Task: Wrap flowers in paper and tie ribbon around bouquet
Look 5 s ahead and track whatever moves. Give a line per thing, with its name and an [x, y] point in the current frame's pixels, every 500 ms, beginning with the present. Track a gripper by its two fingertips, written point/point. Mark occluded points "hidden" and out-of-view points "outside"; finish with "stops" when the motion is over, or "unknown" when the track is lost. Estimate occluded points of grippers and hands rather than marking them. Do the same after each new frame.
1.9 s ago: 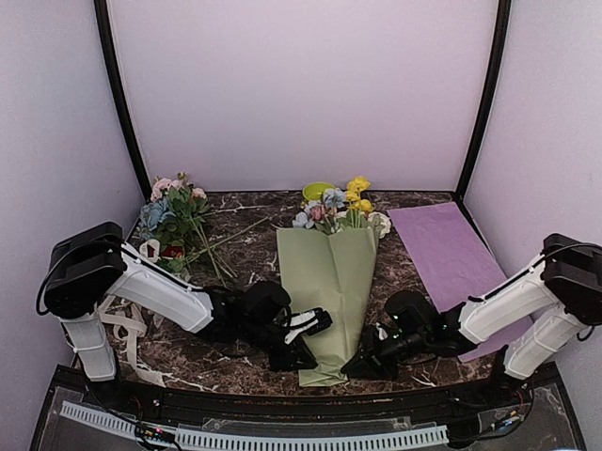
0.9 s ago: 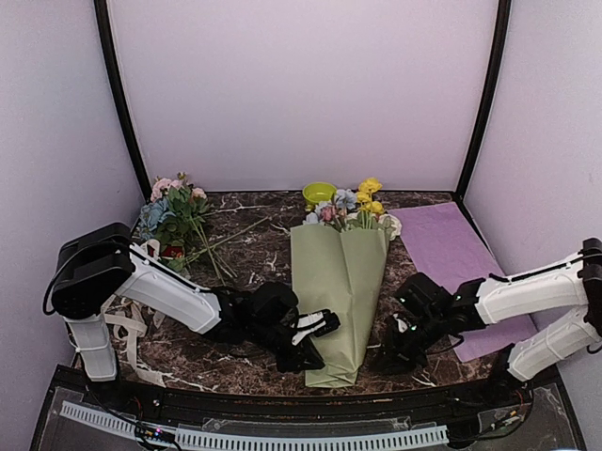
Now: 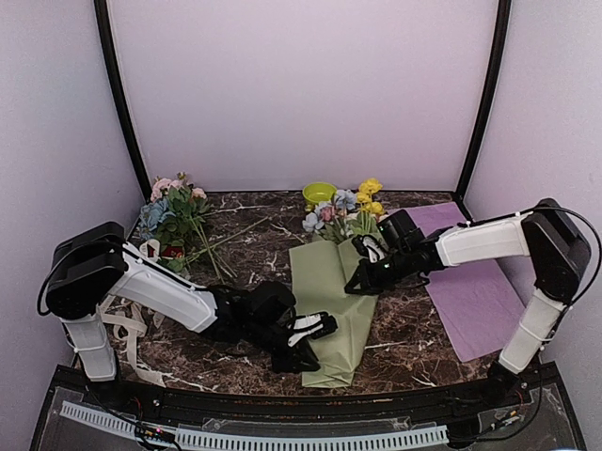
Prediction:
robot's left gripper: [314, 362]/[316, 368] [323, 341]/[325, 356] [328, 354]/[330, 365] [326, 358]/[328, 372] [327, 360]/[328, 374] [328, 361]/[329, 375] [329, 361]/[329, 374] [329, 361]/[330, 374] [329, 361]/[330, 374] [329, 359]/[331, 375] [300, 296]/[311, 306]
robot's right gripper: [345, 291]/[346, 291] [346, 293]/[347, 293] [346, 292]/[347, 292] [352, 259]/[355, 260] [336, 301]/[337, 301] [359, 289]/[359, 289] [375, 259]/[375, 259] [378, 231]/[379, 231] [357, 326]/[357, 326] [352, 354]/[352, 354] [355, 354]/[356, 354]

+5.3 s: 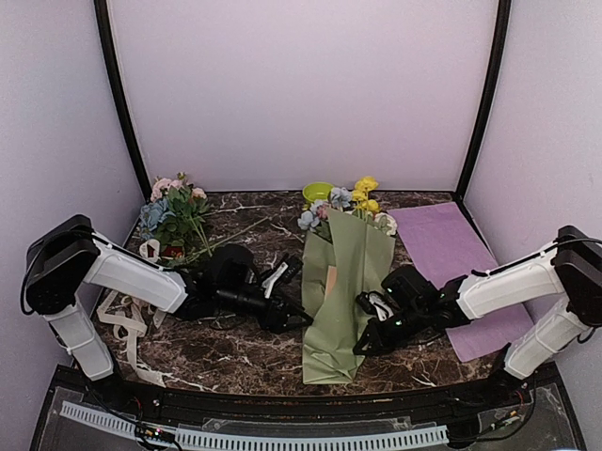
white printed ribbon: [169, 289] [169, 289] [169, 289] [169, 289] [169, 289] [169, 289] [169, 289] [169, 289] [169, 287] [180, 240] [211, 246]
robot's left gripper: [304, 311]/[312, 322] [324, 309]/[331, 321] [314, 324]/[314, 324] [307, 331]/[307, 332] [307, 331]/[308, 331] [284, 305]/[301, 313] [195, 283]/[211, 282] [172, 300]/[191, 299] [183, 308]/[185, 308] [191, 172]/[192, 172] [223, 127]/[223, 127]
robot's right gripper: [355, 352]/[355, 352] [354, 352]/[355, 352] [354, 352]/[356, 352] [353, 320]/[361, 320] [318, 323]/[325, 323] [321, 334]/[327, 334] stops

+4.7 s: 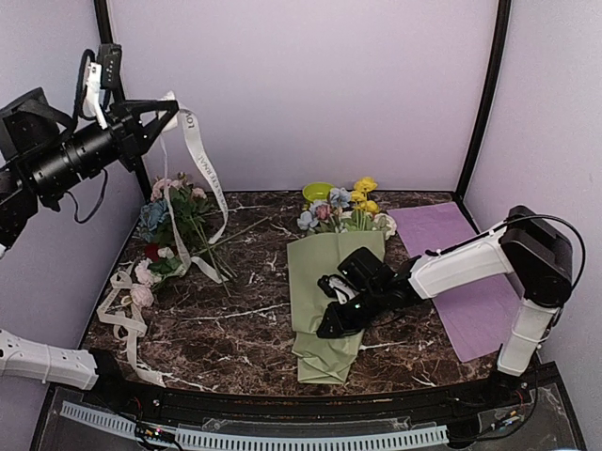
bouquet in green paper: [337, 274] [336, 274] [336, 274] [335, 274] [333, 273] [334, 273] [335, 272] [334, 272] [334, 269] [337, 263] [338, 262]
white printed ribbon: [192, 193] [227, 294] [242, 339] [238, 346] stops
robot's left gripper: [179, 106]/[180, 106] [267, 248]/[267, 249] [273, 315]/[277, 339] [296, 323]/[300, 341] [305, 349]/[307, 367] [310, 353]/[311, 369] [311, 355]/[312, 370] [311, 354]/[313, 369] [305, 344]/[308, 365] [283, 338]/[285, 359] [279, 370]/[279, 393]
robot's right gripper: [319, 335]/[325, 334] [317, 334]/[324, 334] [318, 334]/[324, 334] [317, 334]/[324, 333] [319, 332]/[325, 332] [331, 321]/[347, 322] [346, 334]/[365, 344] [336, 335]/[348, 345] [341, 339]/[342, 339] [346, 324]/[347, 325] [348, 323]/[349, 324]

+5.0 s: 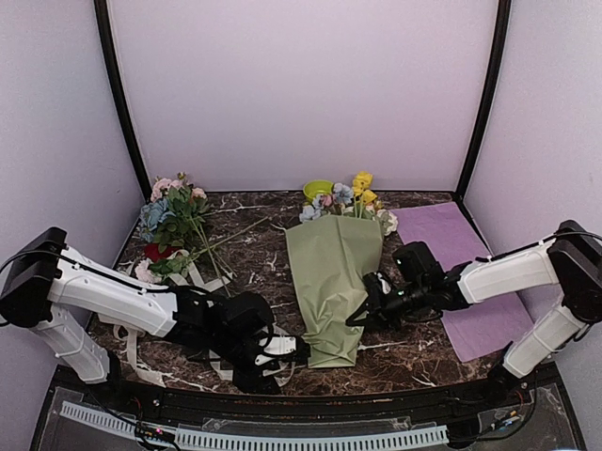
bouquet in green paper: [338, 262] [338, 257] [337, 245] [337, 242] [337, 241] [340, 251] [340, 254] stops
white printed ribbon: [235, 346] [241, 348] [275, 358] [310, 363] [312, 363] [312, 363] [313, 363] [314, 363] [317, 354] [324, 327] [308, 321]
robot's left gripper: [279, 370]/[279, 394] [295, 387]/[295, 388] [379, 388]/[379, 389] [427, 353]/[426, 356] [408, 335]/[397, 374] [293, 250]/[306, 267] [192, 276]/[215, 284] [205, 292]/[206, 292] [253, 305]/[253, 305] [380, 208]/[380, 208] [252, 101]/[253, 101]
robot's right gripper: [348, 323]/[349, 324] [348, 317]/[349, 318] [344, 304]/[345, 304] [353, 296]/[353, 297] [356, 295]/[357, 295] [358, 303]/[359, 304] [358, 303]/[358, 304] [359, 308]/[360, 308] stops

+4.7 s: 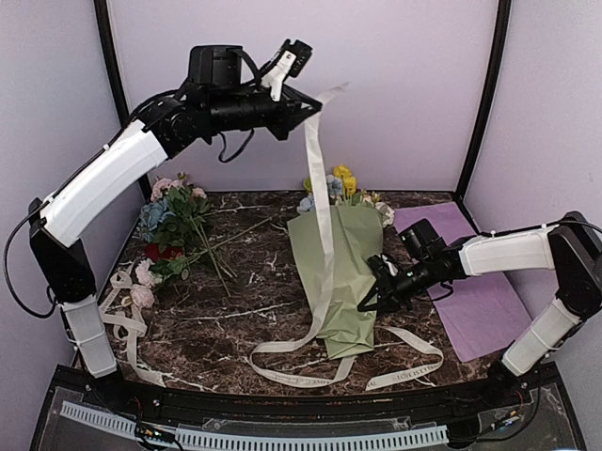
bouquet in green paper: [340, 257] [340, 257] [339, 261] [338, 270] [340, 272] stops
white printed ribbon: [327, 315] [303, 317] [309, 314] [328, 325] [333, 332] [333, 333] [337, 327] [350, 310] [346, 302] [333, 306] [331, 309]
robot's left gripper: [320, 108]/[321, 108] [249, 76]/[249, 76] [313, 184]/[313, 185] [335, 272]/[336, 272] [340, 300]/[340, 300] [338, 302]/[338, 303] [339, 302]/[339, 303] [339, 303]/[339, 303] [338, 303]/[338, 303] [340, 303]/[341, 303] [333, 298]/[334, 298]
robot's right gripper: [359, 309]/[360, 310] [360, 308]/[361, 308] [354, 316]/[355, 317] [347, 333]/[348, 334] [348, 335]/[354, 338] [391, 315]/[412, 319] [411, 361]/[451, 360] [438, 305]/[439, 305] [459, 176]/[459, 176] [337, 263]/[337, 263] [338, 294]/[339, 295]

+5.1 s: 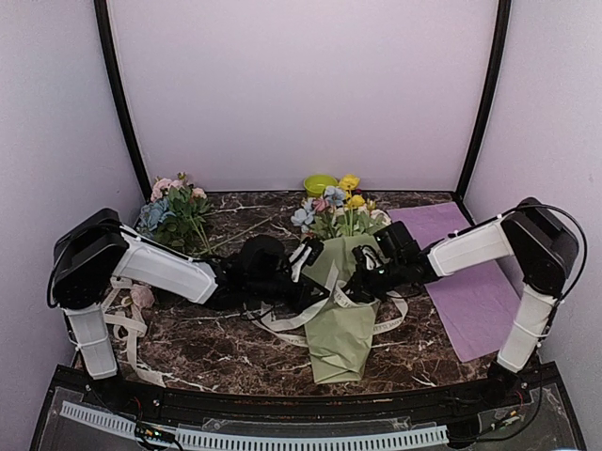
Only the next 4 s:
white printed ribbon: [331, 310] [333, 305] [347, 299] [342, 309] [341, 312] stops
robot's left gripper: [328, 294]/[328, 294] [363, 270]/[363, 271] [406, 237]/[407, 241] [353, 250]/[354, 277] [336, 292]/[327, 320] [333, 293]/[330, 311] [331, 290]/[330, 309] [330, 277]/[330, 298] [327, 286]/[327, 292]
robot's right gripper: [339, 296]/[339, 296] [322, 285]/[323, 285] [316, 289]/[317, 289] stops

